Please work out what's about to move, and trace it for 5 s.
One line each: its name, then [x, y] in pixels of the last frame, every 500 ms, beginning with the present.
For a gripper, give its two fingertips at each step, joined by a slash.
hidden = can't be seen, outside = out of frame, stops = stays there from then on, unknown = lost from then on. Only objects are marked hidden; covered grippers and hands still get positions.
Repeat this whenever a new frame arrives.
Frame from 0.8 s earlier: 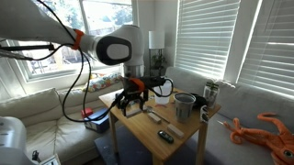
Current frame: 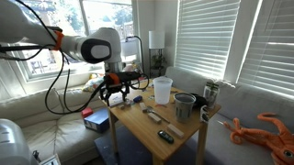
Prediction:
wooden block: [117, 104] [117, 104] [120, 103] [122, 102] stops
gripper: [124, 102]/[110, 106] [124, 101]/[110, 105] [126, 100]/[114, 105] [129, 100]/[117, 104] [129, 99]/[118, 103] [129, 100]/[118, 104] [130, 100]/[119, 104] [130, 100]/[119, 104] [130, 100]/[118, 104] [130, 100]/[118, 105] [131, 98]/[119, 102]

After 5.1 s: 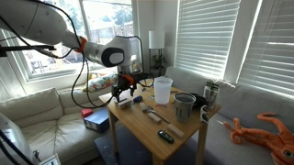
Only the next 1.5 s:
gripper: [132, 97]/[119, 101] [133, 87]/[118, 91] [132, 82]/[116, 83] [130, 80]/[116, 79]

